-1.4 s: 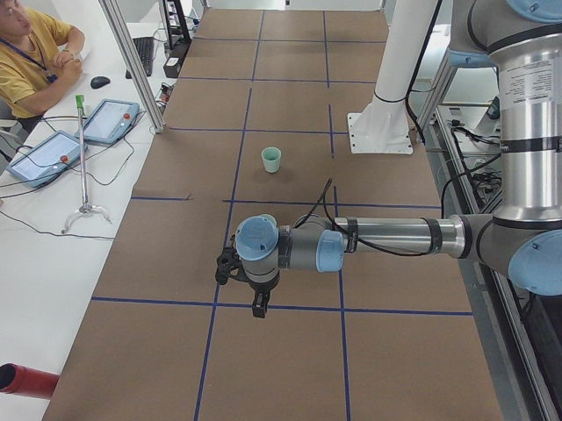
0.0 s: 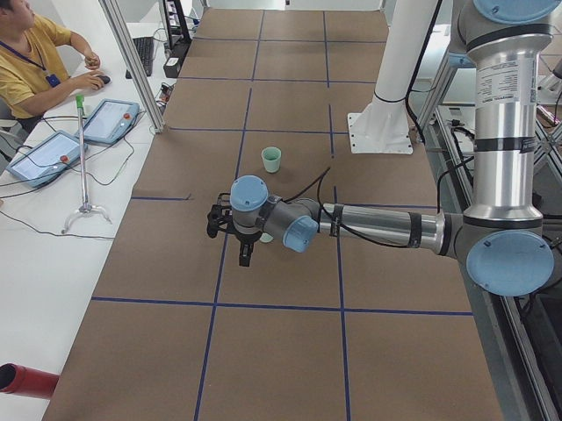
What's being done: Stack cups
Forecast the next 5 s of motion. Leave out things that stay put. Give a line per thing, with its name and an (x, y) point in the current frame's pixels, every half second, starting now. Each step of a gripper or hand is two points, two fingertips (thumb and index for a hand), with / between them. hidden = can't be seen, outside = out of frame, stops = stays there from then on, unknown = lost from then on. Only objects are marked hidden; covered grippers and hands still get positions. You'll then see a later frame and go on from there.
pale green cup: (264, 228) (264, 228) (264, 228) (264, 228) (261, 225) (256, 205) (247, 174) (246, 153) (256, 147) (264, 143) (267, 144)
black robot gripper: (244, 266)/(247, 258) (249, 258)/(252, 250) (254, 251)/(257, 243) (258, 244)/(261, 236) (260, 237)/(261, 230) (256, 216)/(257, 211) (249, 183)/(249, 179) (249, 160)/(250, 156) (260, 151)/(261, 148) (268, 145)/(270, 142) (270, 146)/(274, 143)
human hand on the left: (99, 75)/(107, 78) (99, 70)/(106, 75) (98, 66)/(106, 72) (98, 63)/(105, 70) (99, 68)/(105, 73) (98, 68)/(104, 72) (97, 66)/(104, 70) (98, 65)/(104, 71) (99, 68)/(105, 73) stops
human hand on the right: (86, 62)/(90, 68) (89, 63)/(94, 69) (92, 64)/(99, 70) (95, 64)/(103, 71) (97, 64)/(106, 69) (95, 65)/(102, 71) (93, 65)/(100, 71) (92, 64)/(98, 70) stops

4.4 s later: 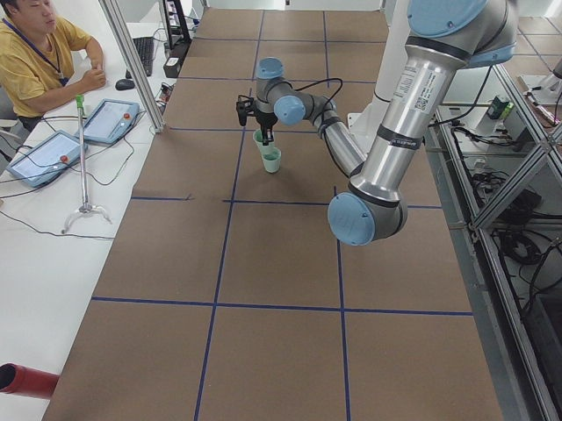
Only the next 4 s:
pale green cup: (263, 142) (267, 144) (269, 146) (270, 151) (271, 156) stops
black robot gripper: (267, 145)/(270, 142) (269, 146)/(273, 143) (270, 149)/(274, 145) (268, 156)/(271, 151) (265, 167)/(267, 160) (247, 226)/(251, 218) (251, 289)/(255, 280) (259, 320)/(263, 312) (259, 320)/(263, 312)
human hand on the left: (99, 70)/(105, 75) (98, 70)/(104, 75) (98, 70)/(103, 75) (98, 71)/(104, 75) (99, 71)/(105, 75) (98, 70)/(104, 74) (97, 68)/(103, 73) (72, 53)/(75, 52) (26, 26)/(24, 15)

